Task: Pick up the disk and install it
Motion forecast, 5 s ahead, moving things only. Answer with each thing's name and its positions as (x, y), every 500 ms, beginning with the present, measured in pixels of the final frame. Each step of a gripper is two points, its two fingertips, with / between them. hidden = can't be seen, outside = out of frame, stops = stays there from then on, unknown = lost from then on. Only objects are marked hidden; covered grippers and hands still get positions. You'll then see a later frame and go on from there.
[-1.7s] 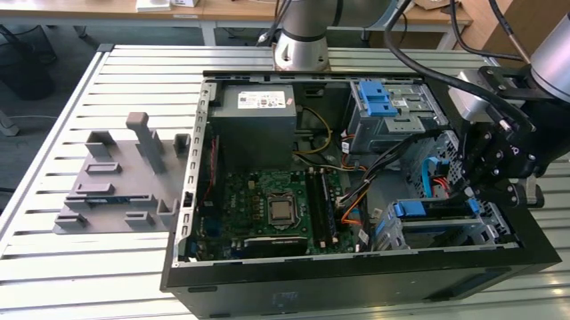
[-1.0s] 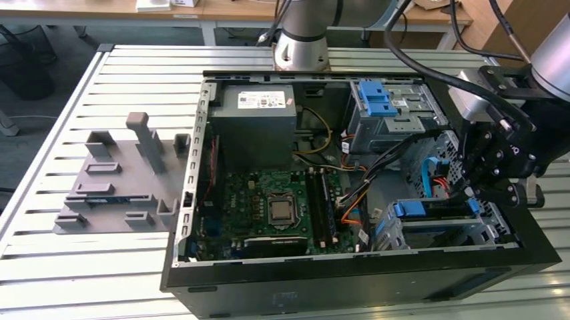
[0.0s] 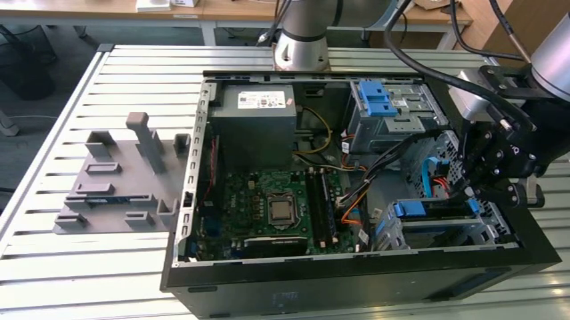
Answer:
gripper: (459, 196)/(459, 196) (461, 194)/(461, 194) (464, 190)/(464, 190) (468, 186)/(468, 186) (469, 184)/(469, 185) (463, 185)/(463, 185) (459, 184)/(460, 184) (460, 180)/(460, 181) (454, 181)/(455, 181) (452, 180)/(452, 180) (452, 175)/(452, 176)

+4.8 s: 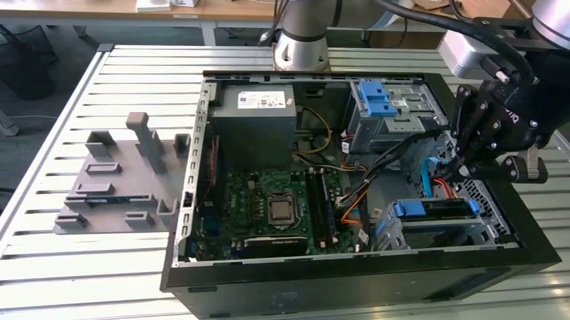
gripper: (452, 178)/(452, 178) (452, 172)/(453, 172) (450, 167)/(451, 167) (448, 164)/(448, 164) (446, 165)/(446, 165) (445, 166)/(445, 166) (447, 162)/(447, 163) (446, 162)/(446, 162) (444, 163)/(444, 163) (442, 164)/(442, 165) (440, 166)/(441, 167)

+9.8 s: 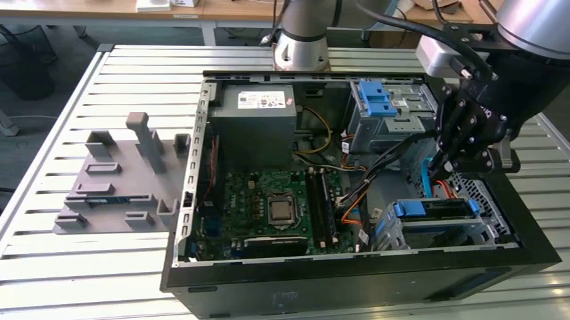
gripper: (437, 171)/(439, 175) (437, 172)/(439, 176) (439, 178)/(440, 182) (441, 179)/(443, 183) (441, 188)/(443, 192) (440, 190)/(442, 194) (440, 193)/(441, 197) stops

